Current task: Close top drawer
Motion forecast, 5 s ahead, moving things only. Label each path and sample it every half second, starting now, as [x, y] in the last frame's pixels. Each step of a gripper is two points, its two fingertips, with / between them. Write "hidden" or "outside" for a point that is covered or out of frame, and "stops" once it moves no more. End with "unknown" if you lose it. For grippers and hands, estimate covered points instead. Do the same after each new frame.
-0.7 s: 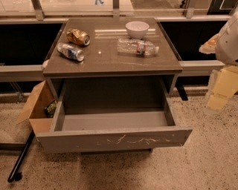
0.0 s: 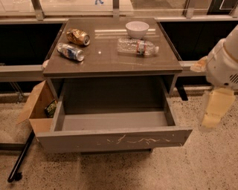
grey drawer with scratched front: [113, 113] [113, 113] [113, 113] [113, 113] [113, 113] [113, 113] [113, 113] [113, 113] [113, 112] [113, 111] [113, 107]
robot gripper with yellow fingers: [191, 69]/[205, 129] [181, 97]/[193, 144] [171, 125]/[182, 159] [164, 145]/[173, 168] [164, 149]/[169, 163] [162, 152]/[166, 160] [158, 147]/[162, 154] [156, 143]/[159, 148] [155, 142]/[158, 147] [154, 141]/[157, 147] [153, 132]/[163, 158]

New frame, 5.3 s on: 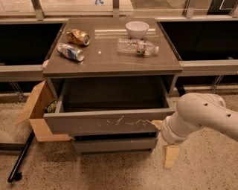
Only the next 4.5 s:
grey drawer with scratched front: [113, 102] [113, 102] [112, 102] [112, 99] [112, 97] [112, 94] [112, 91] [111, 89] stops
robot gripper with yellow fingers: [152, 122]/[167, 167] [149, 125]/[160, 147] [150, 126]/[154, 131] [151, 123]/[157, 135] [149, 113]/[164, 147] [148, 109]/[163, 142] [148, 103]/[162, 137] [148, 102]/[158, 127] [149, 101]/[161, 128] [149, 101]/[162, 129]

